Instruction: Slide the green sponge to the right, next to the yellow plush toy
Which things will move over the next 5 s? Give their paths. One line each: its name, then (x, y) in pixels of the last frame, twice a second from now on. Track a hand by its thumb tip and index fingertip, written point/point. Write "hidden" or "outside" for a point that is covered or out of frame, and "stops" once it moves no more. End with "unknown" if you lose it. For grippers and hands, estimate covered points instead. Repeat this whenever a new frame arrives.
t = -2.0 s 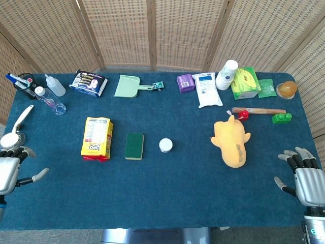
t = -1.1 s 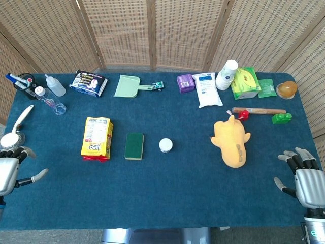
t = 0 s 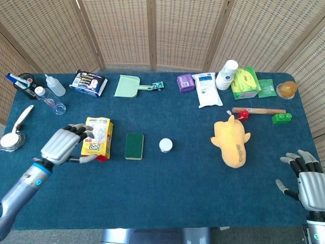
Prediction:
green sponge: (134, 146) (134, 146) (134, 146) (134, 146) (134, 146) (134, 146) (134, 147) (133, 152) (134, 158) (138, 163) hidden
left robot hand: (97, 156)/(94, 137) (124, 148)/(121, 133) (141, 143)/(136, 129) (155, 141)/(148, 129) (158, 144)/(150, 132) (155, 144)/(148, 133) (156, 148)/(148, 138) (157, 151)/(147, 142) (160, 161)/(151, 150) (165, 173)/(157, 161) (170, 186)/(163, 172)
right robot hand: (276, 180)/(280, 159) (283, 182)/(289, 161) (288, 182)/(294, 161) (292, 182)/(298, 162) (293, 182)/(300, 162) (293, 182)/(300, 162) (294, 182)/(302, 162) stops

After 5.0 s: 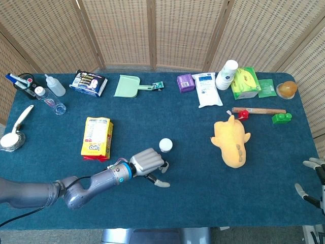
green sponge: hidden (140, 164) (140, 164) (140, 164) (140, 169) (141, 173) (141, 170) stops
left robot hand: (170, 186)/(163, 172) (167, 177)/(162, 162) (154, 161)/(148, 148) (157, 165)/(151, 153) (158, 174)/(151, 163) (160, 183)/(154, 171) (159, 180)/(159, 163) (147, 169)/(162, 142) (138, 166)/(160, 143) (126, 172)/(151, 152) (122, 171)/(147, 155)
right robot hand: (296, 184)/(303, 163) (293, 183)/(300, 162) (290, 183)/(297, 162) (292, 184)/(299, 163) (292, 184)/(299, 163) (292, 184)/(299, 163) (291, 184)/(298, 162) (288, 183)/(294, 161) (286, 182)/(292, 161) (282, 181)/(287, 160) (279, 181)/(284, 160)

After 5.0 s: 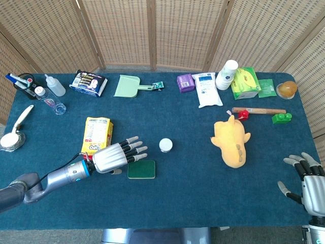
green sponge: (141, 170) (141, 170) (141, 170) (141, 170) (142, 170) (150, 169) (159, 168) (170, 167) (177, 166) stops
left robot hand: (122, 171)/(147, 155) (122, 172)/(147, 158) (125, 171)/(151, 158) (126, 170)/(151, 158) (129, 170)/(156, 160) (137, 169)/(164, 158) (146, 170)/(173, 158) (157, 170)/(184, 157) (163, 169)/(190, 155) (159, 168)/(183, 150) (128, 161)/(144, 136)
right robot hand: (279, 181)/(284, 160) (278, 181)/(283, 159) (279, 181)/(285, 160) (282, 182)/(288, 160) (283, 183)/(289, 160) (284, 183)/(291, 161) (287, 184)/(294, 161) (289, 185)/(297, 162) (290, 186)/(298, 163) (288, 184)/(296, 161) (272, 179)/(275, 156)

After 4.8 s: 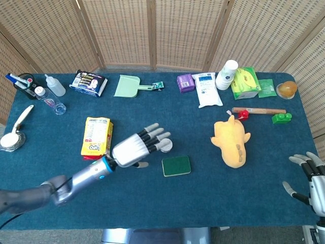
left robot hand: (148, 164)/(170, 141) (98, 155)/(107, 129) (66, 152)/(66, 123) (59, 150)/(57, 121) (57, 151)/(54, 122) (56, 151)/(54, 122) (56, 151)/(53, 122) (54, 151)/(51, 122) (56, 151)/(53, 122) (60, 151)/(58, 121) (60, 151)/(58, 120)
right robot hand: (283, 182)/(289, 158) (255, 176)/(253, 153) (218, 180)/(209, 159) (190, 192)/(178, 170) (180, 185)/(170, 162) (180, 178)/(173, 156) (180, 175)/(172, 154) (182, 171)/(175, 151) (186, 173)/(179, 153) (192, 180)/(187, 160) (193, 183)/(186, 157)

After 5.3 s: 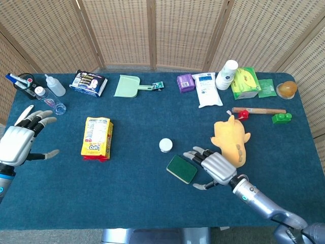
green sponge: (182, 169) (182, 169) (182, 169) (182, 169) (182, 169) hidden (192, 171) (195, 171) stops
left robot hand: (59, 150)/(56, 119) (56, 150)/(53, 119) (52, 151)/(48, 120) (50, 151)/(46, 120) (49, 152)/(44, 120) (49, 152)/(44, 120) (51, 152)/(46, 121) (53, 153)/(48, 121) (53, 154)/(49, 122) (52, 154)/(47, 122) (50, 156)/(45, 123)
right robot hand: (193, 185)/(183, 154) (183, 194)/(168, 165) (175, 195)/(158, 169) (171, 196)/(154, 173) (168, 197)/(150, 175) (170, 193)/(152, 172) (179, 192)/(164, 172) (188, 188)/(174, 167) (192, 179)/(178, 153) (199, 181)/(180, 156) (200, 183)/(179, 160)

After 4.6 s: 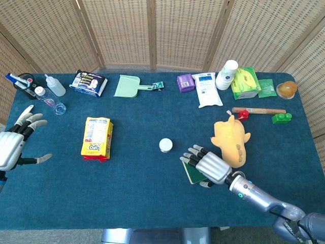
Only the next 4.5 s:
green sponge: (195, 169) (195, 169) (195, 169) (195, 169) (194, 166) (192, 160) (190, 151) (189, 146) stops
left robot hand: (52, 155)/(47, 122) (50, 156)/(45, 123) (49, 156)/(44, 123) (50, 156)/(46, 123) (48, 156)/(43, 123) (46, 156)/(40, 123) (44, 156)/(39, 123) (44, 157)/(38, 124) (46, 159)/(41, 126) (38, 167)/(31, 138)
right robot hand: (200, 183)/(180, 158) (200, 183)/(179, 161) (199, 184)/(177, 162) (201, 185)/(178, 163) (196, 180)/(175, 159) (191, 173)/(172, 151) (188, 164)/(169, 141) (191, 159)/(172, 135) (202, 158)/(184, 132) (238, 146)/(235, 121)

